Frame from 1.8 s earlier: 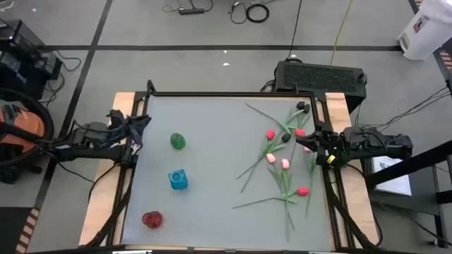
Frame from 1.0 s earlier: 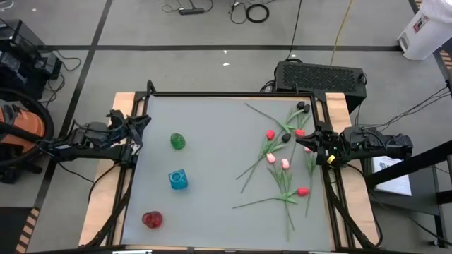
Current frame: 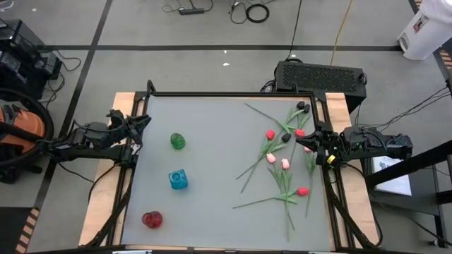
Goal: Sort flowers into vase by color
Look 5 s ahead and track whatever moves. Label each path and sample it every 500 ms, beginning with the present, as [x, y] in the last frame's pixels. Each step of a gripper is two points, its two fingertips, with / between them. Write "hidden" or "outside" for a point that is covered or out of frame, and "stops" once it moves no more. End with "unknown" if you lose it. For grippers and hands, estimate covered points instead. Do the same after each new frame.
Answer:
robot's right gripper: [295, 141]/[295, 141] [295, 141]/[295, 141] [295, 139]/[295, 139] [296, 137]/[296, 137] [288, 126]/[288, 126] [261, 130]/[261, 130] [270, 160]/[270, 160] [283, 171]/[283, 171] [286, 185]/[291, 184] [284, 187]/[294, 185] [280, 188]/[289, 186]

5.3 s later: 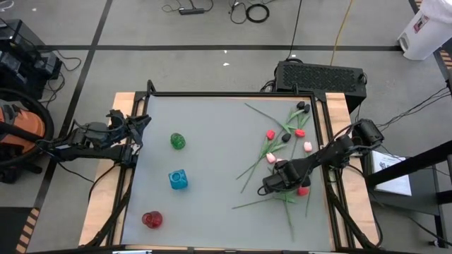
pink tulip: [284, 196] [281, 196] [280, 195] [281, 194] [281, 188] [273, 170] [253, 146] [246, 138] stops
robot's left gripper: [148, 116]/[151, 118] [148, 116]/[151, 118] [148, 116]/[151, 118] [148, 116]/[151, 118] [148, 116]/[151, 118] [148, 116]/[151, 118] [148, 116]/[151, 118] [148, 116]/[151, 118] [147, 114]/[150, 117] [153, 111]/[155, 113] [181, 114]/[182, 117]
robot's right gripper: [280, 187]/[287, 186] [281, 188]/[284, 187] [279, 186]/[282, 186] [280, 186]/[280, 186] [288, 182]/[288, 182] [271, 163]/[271, 163] [246, 143]/[246, 142] [243, 133]/[243, 133] [240, 134]/[240, 134] stops

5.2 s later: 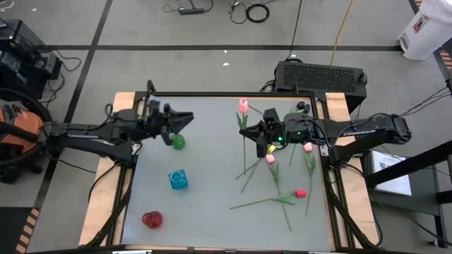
pink tulip: [244, 135] [244, 136] [244, 136] [243, 133] [242, 132] [242, 134] [241, 135] [239, 135] [238, 135] [235, 132] [226, 121]
robot's left gripper: [194, 114]/[195, 117] [224, 119]/[224, 123] [237, 121]/[238, 125] [239, 121]/[240, 128] [239, 121]/[240, 127] [239, 118]/[240, 125] [239, 119]/[240, 126] [239, 119]/[240, 125] [240, 123]/[240, 124] [240, 123]/[240, 124] [235, 120]/[235, 120]

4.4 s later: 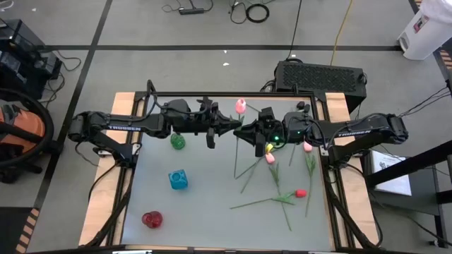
pink tulip: [237, 135] [227, 123] [213, 112] [179, 101] [152, 98] [134, 99] [126, 99] [140, 102] [155, 105] [162, 103] [165, 105]
robot's left gripper: [240, 124]/[240, 124] [237, 122]/[237, 123] [213, 105]/[213, 105] [174, 89]/[174, 89] [152, 90]/[152, 90] [131, 90]/[132, 90] [126, 93]/[126, 93] [150, 98]/[150, 98] [154, 97]/[154, 97] [161, 95]/[161, 95] [165, 96]/[165, 96]
robot's right gripper: [233, 133]/[234, 130] [233, 135]/[235, 130] [234, 136]/[235, 131] [234, 137]/[236, 131] [234, 130]/[236, 125] stops

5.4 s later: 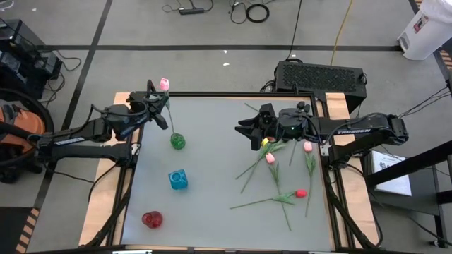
pink tulip: [168, 107] [172, 109] [174, 111] [176, 113] [178, 114] stops
robot's left gripper: [168, 97]/[168, 97] [171, 99]/[171, 99] [171, 103]/[174, 106] [173, 113]/[177, 116] [178, 114]/[180, 118] [173, 96]/[175, 101] stops
robot's right gripper: [235, 128]/[238, 123] [235, 128]/[238, 123] [235, 129]/[238, 124] [236, 130]/[239, 124] [238, 134]/[242, 129] [252, 153]/[256, 150] [268, 158]/[274, 156] [271, 171]/[278, 168] [273, 177]/[280, 174] [270, 180]/[276, 176] [269, 179]/[275, 176]

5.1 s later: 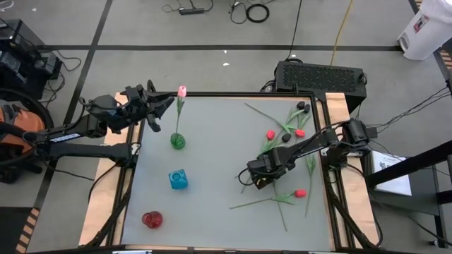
pink tulip: [275, 189] [278, 190] [279, 189] [277, 182] [270, 161] [256, 135] [247, 122] [245, 123] [242, 124] [237, 126] [237, 127]
red tulip: [273, 199] [272, 198] [271, 198] [270, 194] [265, 181] [256, 181] [253, 185] stops
red tulip: [259, 159] [254, 158] [250, 157] stops
robot's left gripper: [172, 94]/[174, 99] [172, 94]/[174, 99] [172, 94]/[174, 99] [172, 94]/[174, 99] [172, 94]/[174, 99] [172, 95]/[174, 99] [175, 99]/[177, 104] [197, 112]/[198, 117] [213, 114]/[213, 119] [227, 122]/[226, 127] [234, 124]/[234, 129]
robot's right gripper: [270, 179]/[275, 176] [273, 178]/[273, 178] [273, 178]/[273, 178] [272, 172]/[272, 172] [268, 153]/[268, 153] [256, 129]/[256, 129] [247, 116]/[247, 116] [246, 120]/[246, 120] [242, 119]/[242, 119] [239, 121]/[239, 121] [238, 122]/[238, 122]

